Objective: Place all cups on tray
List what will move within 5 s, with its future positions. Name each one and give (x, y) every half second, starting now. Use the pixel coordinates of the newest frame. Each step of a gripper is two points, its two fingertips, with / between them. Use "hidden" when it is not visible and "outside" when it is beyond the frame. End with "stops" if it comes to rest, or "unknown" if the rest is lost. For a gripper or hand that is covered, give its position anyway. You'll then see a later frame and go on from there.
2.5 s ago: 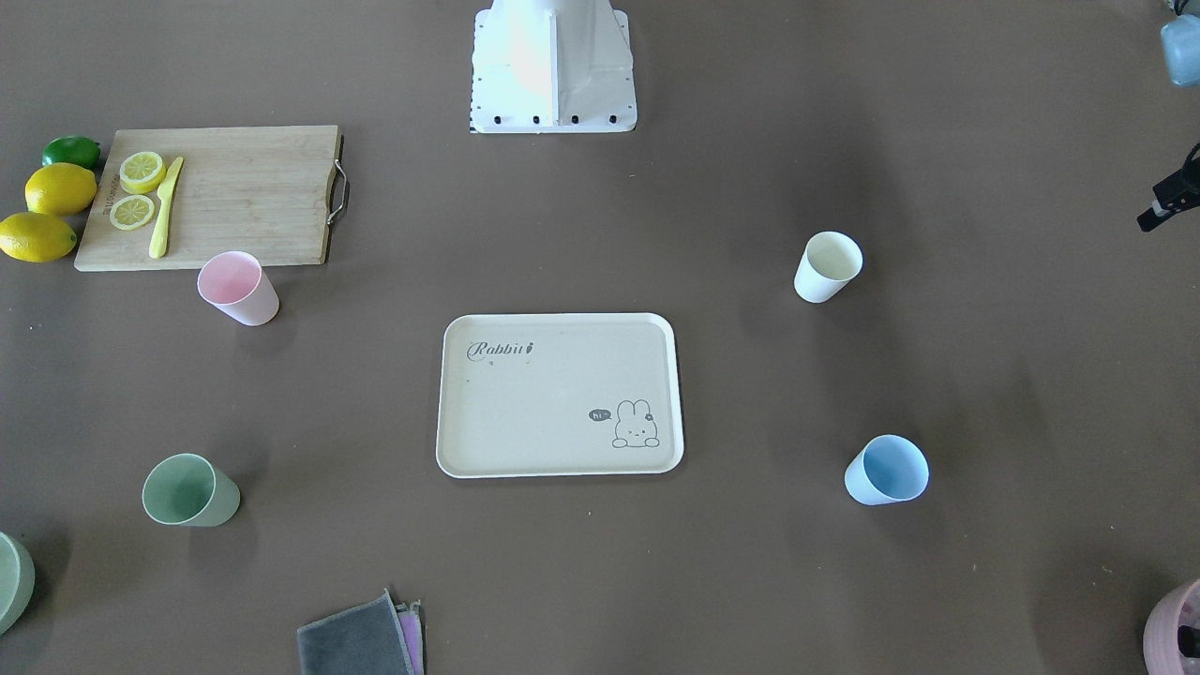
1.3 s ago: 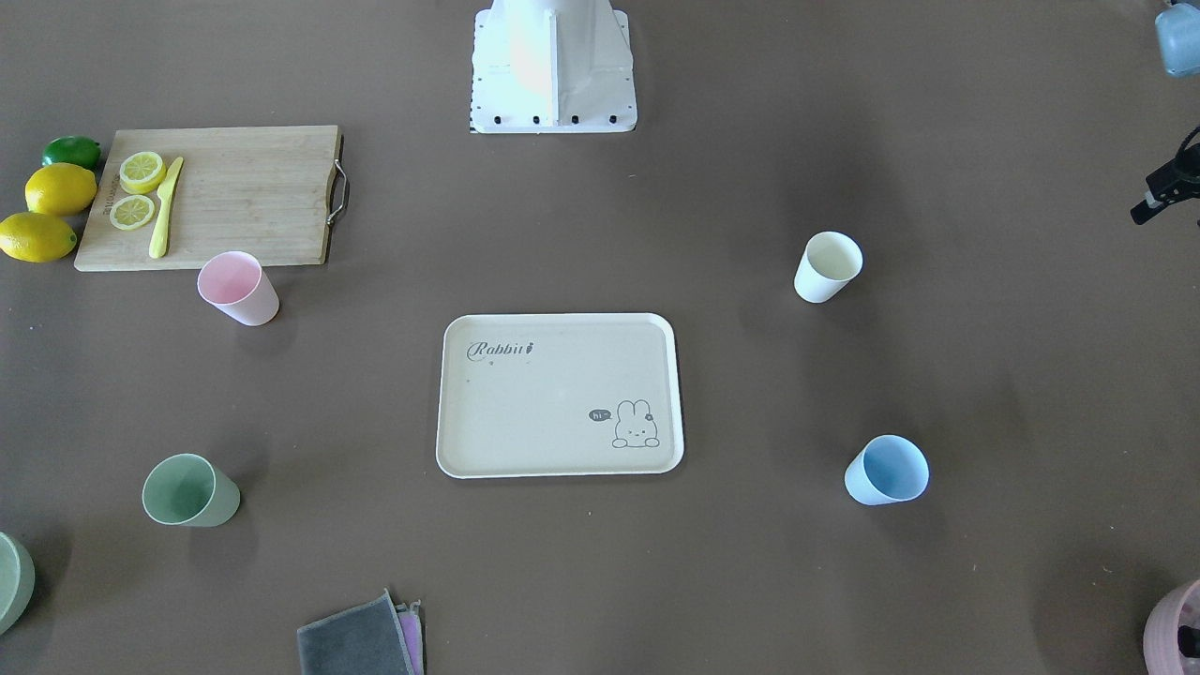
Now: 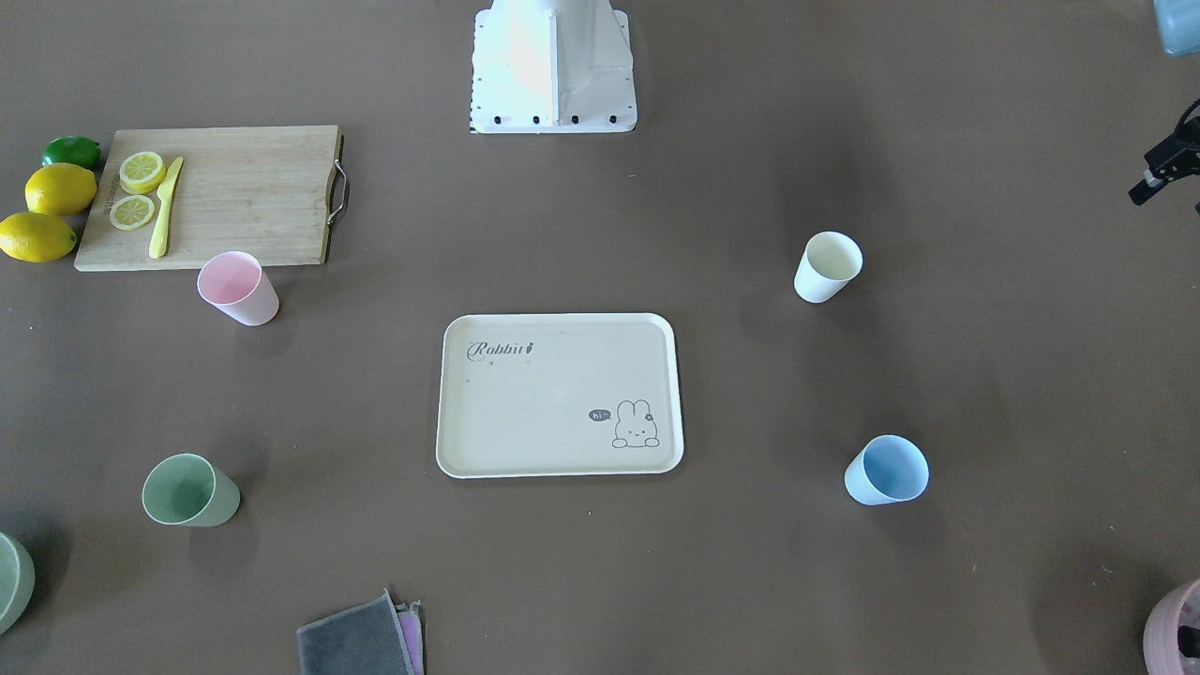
pink cup: (238, 287) (238, 287) (238, 287) (238, 287) (236, 286) (234, 285) (282, 306) (330, 328) (378, 350) (407, 349) (432, 347)
cream cup: (827, 266) (827, 266) (827, 266) (827, 266) (827, 266) (827, 266) (827, 266) (827, 266) (827, 266) (805, 271) (766, 280)
robot's left gripper: (1198, 213)/(1137, 199) (1193, 202)/(1131, 184) (1192, 204)/(1131, 186) (1192, 202)/(1131, 185) (1192, 202)/(1131, 185) (1166, 215)/(1108, 201) (1070, 243)/(1011, 235) (946, 257)/(889, 251) (895, 268)/(843, 263) (859, 275)/(842, 273) (786, 284)/(784, 284)
robot's right gripper: outside (108, 306)/(38, 323) (171, 299)/(106, 316) (211, 290)/(150, 309) (227, 283)/(175, 300) (209, 293)/(207, 294) (241, 295)/(239, 296) (307, 321)/(305, 322) (354, 353)/(352, 354) (384, 355)/(382, 355) (413, 346)/(411, 347)

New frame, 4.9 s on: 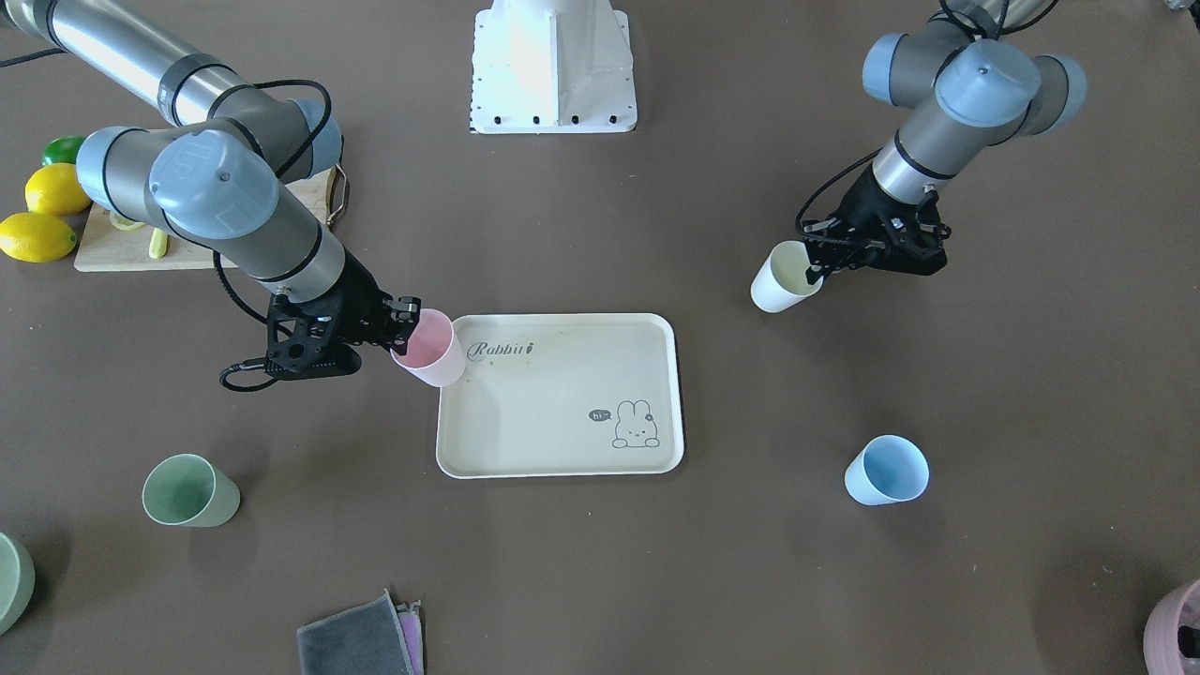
pink cup: (428, 347) (445, 346) (461, 345) stops
cream cup: (786, 276) (703, 295) (624, 314) (623, 323) stops
green cup: (189, 491) (189, 491) (189, 491) (189, 491) (189, 491) (189, 491) (189, 491) (189, 488) (266, 476) (368, 461) (449, 439)
robot's left gripper: (808, 281)/(806, 281) (696, 295)/(695, 294) (651, 318)/(649, 318) (653, 331)/(649, 331) (713, 336)/(655, 329) (815, 317)/(748, 304) (838, 316)/(770, 303) (891, 331)/(818, 317) (974, 369)/(897, 354) (979, 425)/(904, 412) (967, 455)/(902, 447)
robot's right gripper: (404, 349)/(402, 349) (432, 340)/(430, 341) (448, 339)/(426, 341) (409, 343)/(346, 347) (236, 379)/(166, 383) (181, 459)/(107, 457) (181, 477)/(112, 472) (181, 476)/(142, 471) (187, 477)/(184, 477) (322, 466)/(319, 465) (442, 427)/(439, 426)

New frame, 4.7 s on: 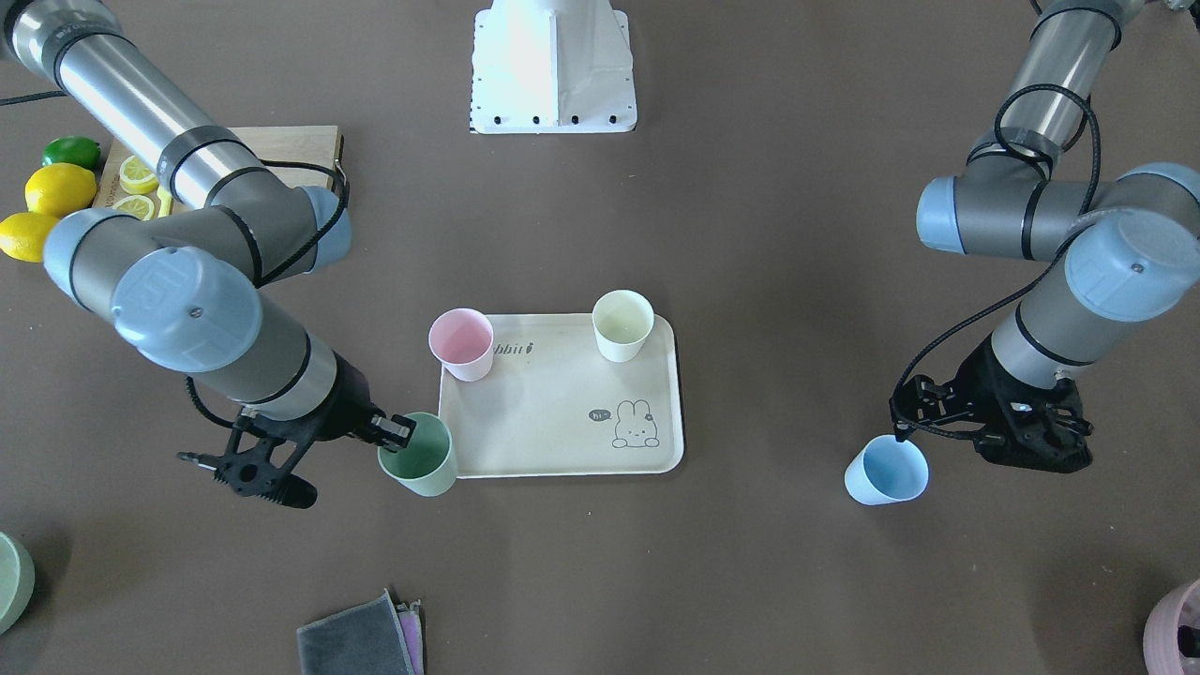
green cup: (418, 454) (479, 425) (491, 418) stops
blue cup: (887, 471) (887, 471) (884, 468) (881, 465) (773, 449) (658, 433) (621, 426) stops
robot's left gripper: (974, 444)/(901, 434) (960, 459)/(905, 452) (949, 467)/(909, 462) (923, 464)/(911, 463) (873, 470)/(871, 470) (691, 437)/(690, 437) (649, 412)/(634, 411) (835, 445)/(762, 431) (1096, 445)/(1008, 425) (1161, 332)/(1080, 312) outside/(1132, 252)
robot's right gripper: (394, 445)/(392, 444) (462, 414)/(459, 413) (482, 398)/(471, 396) (467, 398)/(410, 384) (336, 414)/(268, 401) (238, 421)/(170, 414) (203, 420)/(133, 417) (184, 421)/(114, 417) (59, 390)/outside outside outside

